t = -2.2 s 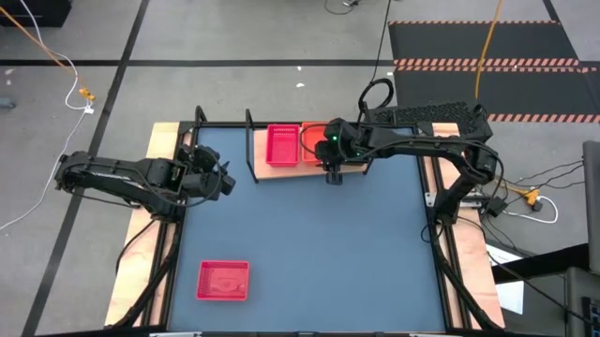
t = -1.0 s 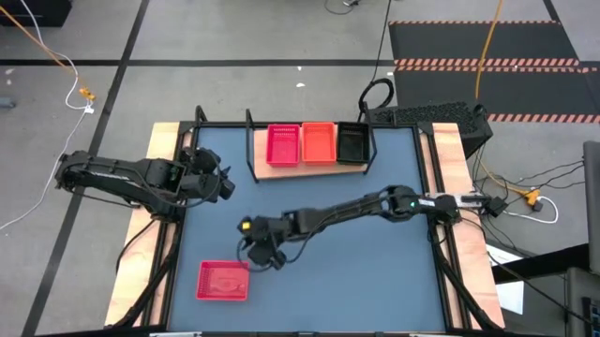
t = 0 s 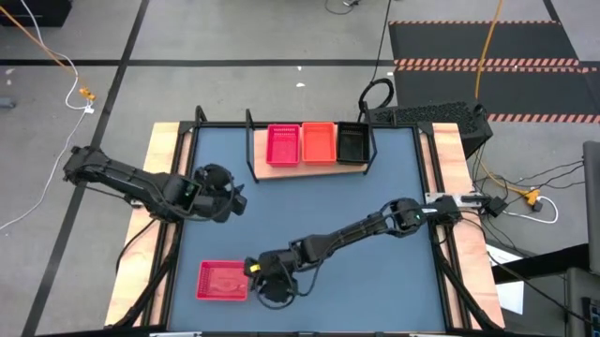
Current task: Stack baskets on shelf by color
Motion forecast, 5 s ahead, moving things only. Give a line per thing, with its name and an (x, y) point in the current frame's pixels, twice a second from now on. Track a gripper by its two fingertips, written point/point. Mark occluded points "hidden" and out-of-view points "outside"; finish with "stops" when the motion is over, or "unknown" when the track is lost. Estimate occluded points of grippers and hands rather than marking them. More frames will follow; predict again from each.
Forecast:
pink plastic basket: (223, 280) (223, 280) (223, 280) (222, 279) (222, 279) (222, 278) (221, 279) (221, 280) (222, 282) (222, 285) (245, 274)
robot's left gripper: (233, 177)/(242, 184) (237, 179)/(246, 186) (237, 180)/(246, 187) (237, 180)/(246, 187) (232, 171)/(240, 179) (233, 161)/(242, 169) stops
robot's right gripper: (257, 293)/(250, 290) (254, 290)/(248, 287) (247, 280)/(241, 277) (248, 276)/(242, 273) (247, 270)/(242, 266) (247, 274)/(244, 272) (248, 275)/(240, 269) (251, 274)/(244, 269) (247, 278)/(239, 272) (248, 280)/(243, 276) (258, 276)/(258, 275)

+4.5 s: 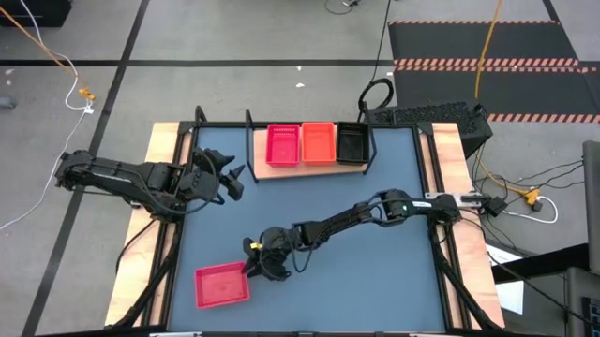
pink plastic basket: (222, 285) (245, 274) (268, 264) (288, 241) (292, 189) (299, 157) (305, 124) (289, 135) stops
robot's right gripper: (248, 280)/(243, 276) (258, 276)/(258, 275) (288, 247)/(288, 247) (313, 228)/(313, 228) (322, 187)/(322, 187) (307, 143)/(307, 143) (298, 133)/(298, 133) (283, 147)/(283, 147) (288, 144)/(288, 141) (310, 117)/(316, 109) (304, 114)/(309, 106)

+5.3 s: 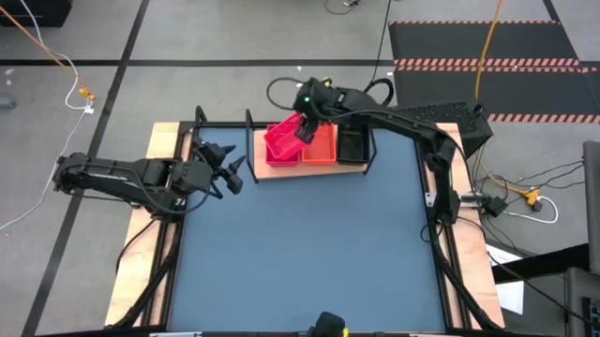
pink plastic basket: (287, 137) (287, 137) (290, 139) (285, 142) (282, 142) (283, 145) (283, 149) stops
robot's left gripper: (235, 147)/(244, 156) (233, 143)/(242, 152) (232, 142)/(242, 151) (232, 142)/(242, 151) (232, 142)/(242, 151) (232, 142)/(242, 151) (232, 142)/(242, 151) (256, 150)/(263, 160) (261, 161)/(266, 173) (240, 158)/(246, 169) (228, 155)/(234, 163)
robot's right gripper: (301, 116)/(307, 108) (306, 123)/(311, 115) (305, 130)/(308, 126) (283, 114)/(283, 113) (278, 115)/(278, 115) (279, 121)/(279, 120) (282, 125)/(283, 114) (305, 144)/(306, 135) (362, 187)/(362, 182) (380, 195)/(380, 195) (376, 197)/(376, 197)

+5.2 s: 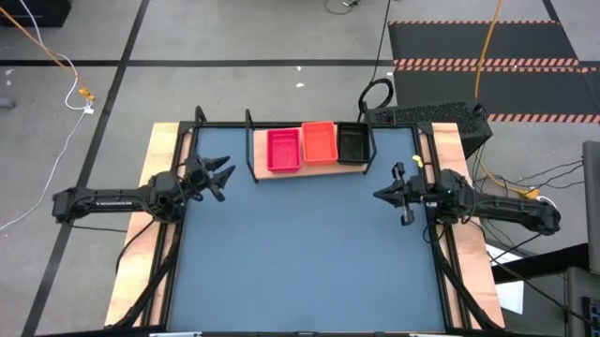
robot's left gripper: (229, 158)/(235, 166) (230, 164)/(231, 165) (234, 174)/(235, 175) stops

